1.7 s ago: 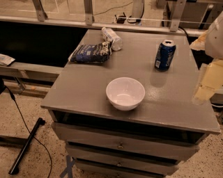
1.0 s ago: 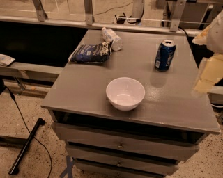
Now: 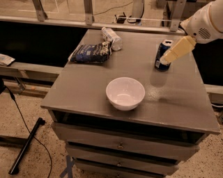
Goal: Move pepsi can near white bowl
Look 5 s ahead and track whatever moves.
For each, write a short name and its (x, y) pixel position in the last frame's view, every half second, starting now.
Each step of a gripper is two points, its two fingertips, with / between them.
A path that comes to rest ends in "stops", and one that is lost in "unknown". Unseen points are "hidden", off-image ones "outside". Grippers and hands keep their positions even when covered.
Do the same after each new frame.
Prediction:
blue Pepsi can: (165, 56) (165, 56) (165, 56) (165, 54) (165, 53) (162, 54) (159, 55) (155, 56) (147, 60) (138, 64) (132, 68)
robot gripper with yellow fingers: (162, 62)/(181, 24) (160, 56)/(179, 27) (158, 50)/(177, 31) (159, 48)/(173, 34) (161, 47)/(169, 38) (157, 49)/(167, 38) (153, 51)/(163, 37) (148, 53)/(159, 38) (140, 57)/(149, 40) (132, 62)/(140, 45) (127, 67)/(132, 50)

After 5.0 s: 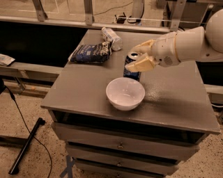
blue Pepsi can: (132, 68) (132, 68) (132, 67) (133, 64) (138, 56) (136, 55) (135, 55) (136, 55) (137, 55) stops
robot gripper with yellow fingers: (127, 67)/(132, 50) (126, 67)/(132, 49) (125, 71)/(134, 45) (126, 77)/(138, 39) (130, 75)/(146, 34) (138, 68)/(157, 27) (141, 61)/(161, 22) (143, 56)/(161, 19) (140, 56)/(153, 23) (142, 62)/(153, 31) (140, 65)/(150, 36)

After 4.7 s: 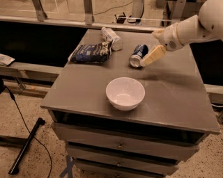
blue Pepsi can: (139, 56) (137, 56) (136, 55) (133, 55) (129, 54) (137, 48) (159, 46) (177, 47) (191, 57) (195, 74) (186, 85)
robot gripper with yellow fingers: (142, 64)/(153, 33) (139, 65)/(149, 37) (135, 66)/(145, 41) (131, 67)/(141, 44) (128, 65)/(137, 43) (137, 61)/(145, 35) (160, 62)/(167, 30) (178, 66)/(186, 31) (192, 78)/(199, 40) (196, 95)/(202, 56) (187, 107)/(193, 66)

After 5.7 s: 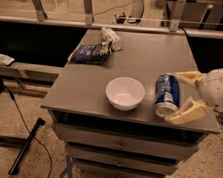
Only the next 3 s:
blue Pepsi can: (167, 95) (159, 96) (157, 96) (156, 97) (155, 97) (158, 96) (157, 95)
robot gripper with yellow fingers: (167, 119)/(175, 75) (158, 118)/(167, 78) (156, 117)/(166, 79) (155, 117)/(165, 80) (154, 117)/(165, 80) (156, 122)/(166, 77) (159, 122)/(169, 74)

